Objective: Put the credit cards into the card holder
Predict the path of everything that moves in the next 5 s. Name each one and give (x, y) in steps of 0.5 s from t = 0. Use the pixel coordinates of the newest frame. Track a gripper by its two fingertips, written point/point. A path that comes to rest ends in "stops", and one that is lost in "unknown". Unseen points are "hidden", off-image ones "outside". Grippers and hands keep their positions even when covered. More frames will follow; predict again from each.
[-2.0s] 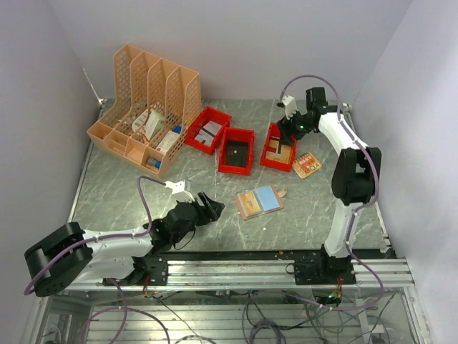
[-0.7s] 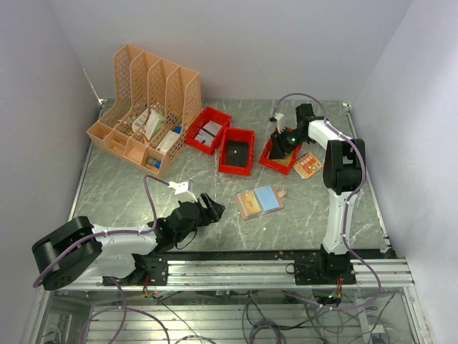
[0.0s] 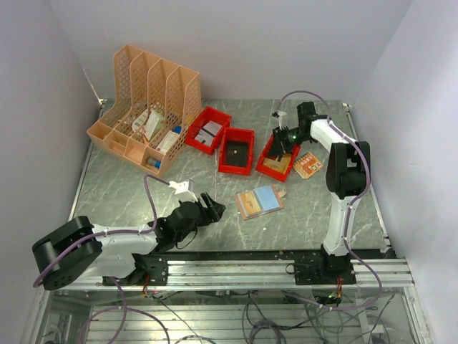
robot's left gripper: (210, 209)/(224, 205) (211, 209)/(225, 206) (250, 191)/(256, 191) (264, 185)/(267, 184) (265, 180)/(268, 179) stops
robot's right gripper: (267, 156)/(268, 156) (269, 161)/(273, 158) (268, 162)/(273, 159) (268, 163)/(272, 160) (268, 164)/(272, 162) (267, 161)/(270, 158) (269, 161)/(271, 160) (269, 162)/(270, 161) (269, 167)/(272, 165) (271, 164)/(272, 163) (274, 156)/(275, 155)

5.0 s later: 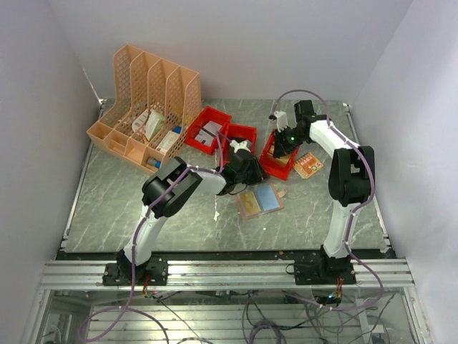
gold credit card: (280, 155) (278, 157) (278, 158) (284, 146) (285, 145) (285, 148) (284, 151) (281, 153) stops
robot's left gripper: (265, 178)/(268, 177) (265, 177)/(268, 176) (265, 177)/(268, 176) (264, 176)/(267, 175) (260, 167)/(263, 167) stops
robot's right gripper: (274, 157)/(275, 156) (273, 157)/(274, 156) (271, 163)/(272, 162) (278, 148)/(278, 147) (283, 133)/(284, 133) (287, 145)/(288, 146) (282, 146)/(283, 146) (275, 148)/(276, 149) stops

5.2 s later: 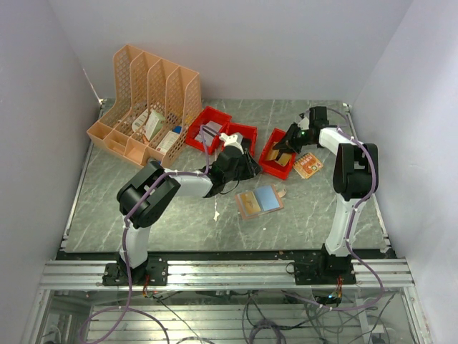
gold credit card: (281, 155) (282, 156) (283, 156) (283, 155) (285, 147) (280, 157) (267, 183) (262, 195) (258, 201) (257, 204) (256, 206)
robot's left gripper: (258, 169)/(262, 169) (258, 169)/(262, 169) (258, 169)/(262, 169) (258, 169)/(262, 169) (256, 170)/(259, 170) (229, 174)/(242, 177) (224, 195)/(234, 201) (237, 199)/(244, 207) (247, 202)/(251, 207) (252, 202)/(254, 205) (252, 204)/(252, 204)
robot's right gripper: (274, 148)/(275, 150) (276, 149)/(277, 150) (277, 147)/(278, 149) (278, 149)/(279, 150) (289, 140)/(289, 141) (281, 158)/(282, 157) (263, 185)/(263, 185) (259, 196)/(259, 195) (258, 201)/(258, 200) (256, 204)/(256, 203) (258, 205)/(255, 199)

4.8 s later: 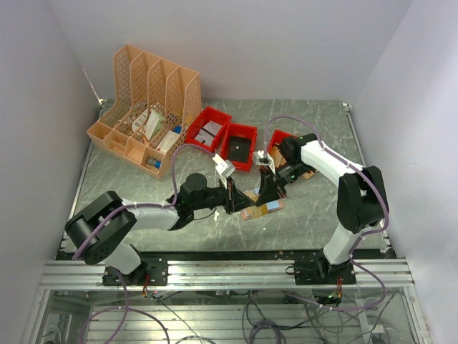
gold credit card: (257, 205) (253, 207) (249, 210) (248, 207) (248, 205) (248, 202) (248, 201) (249, 201) (250, 202) stops
robot's left gripper: (254, 204)/(254, 204) (244, 209)/(244, 209) (243, 206)/(243, 206) (241, 202)/(241, 202) (240, 203)/(240, 203) (242, 198)/(242, 198) (240, 198)/(240, 198) (242, 199)/(242, 199) (244, 200)/(244, 200) (246, 200)/(246, 200) (248, 199)/(248, 199)
robot's right gripper: (256, 205)/(256, 204) (270, 191)/(270, 183) (277, 186)/(277, 185) (277, 189)/(278, 188) (270, 195)/(270, 194) (270, 191)/(270, 190) (271, 194)/(272, 193) (273, 196)/(273, 195) stops

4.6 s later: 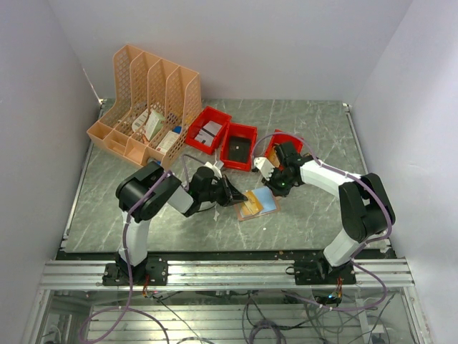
gold credit card: (252, 202) (253, 202) (254, 202) (255, 203) (255, 204) (257, 203) (259, 203) stops
robot's left gripper: (246, 200)/(246, 200) (248, 199)/(248, 199) (249, 200)/(249, 200) (249, 201)/(249, 201) (249, 201)/(249, 201) (250, 201)/(250, 201) (250, 201)/(250, 201) (250, 201)/(250, 201) (249, 201)/(252, 200) (249, 200)/(252, 198) (239, 191)/(243, 190)
robot's right gripper: (274, 195)/(275, 194) (275, 194)/(276, 193) (275, 193)/(275, 192) (272, 192)/(273, 191) (271, 192)/(272, 191) (267, 188)/(269, 185) (247, 215)/(247, 213) (245, 210)/(245, 209) (250, 207)/(250, 206) (259, 201)/(259, 199) (264, 197)/(265, 191)

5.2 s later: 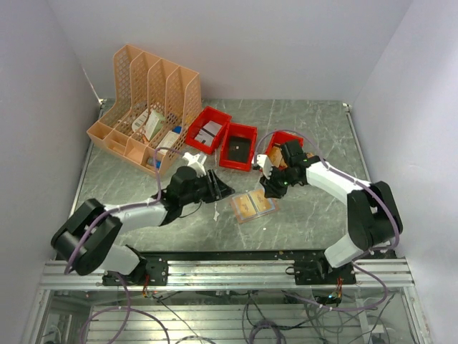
brown folding card holder: (255, 205) (255, 205) (255, 205) (256, 205) (259, 203) (264, 201) (265, 202) (265, 203) (265, 202) (265, 200) (263, 199)
robot's left gripper: (228, 192)/(234, 191) (222, 213)/(231, 208) (226, 211)/(235, 205) (233, 206)/(241, 201) (247, 204)/(253, 202) (259, 196)/(266, 195) (262, 199)/(263, 199) (262, 200)/(263, 200) (262, 199)/(263, 199) (260, 196)/(261, 196) (258, 196)/(258, 196)
robot's right gripper: (265, 196)/(267, 192) (271, 196)/(272, 195) (273, 194)/(273, 194) (272, 195)/(273, 194) (270, 195)/(271, 194) (274, 185)/(276, 182) (277, 193)/(280, 189) (278, 196)/(280, 193) (279, 193)/(279, 193) (272, 183)/(272, 182) (266, 196)/(266, 195)

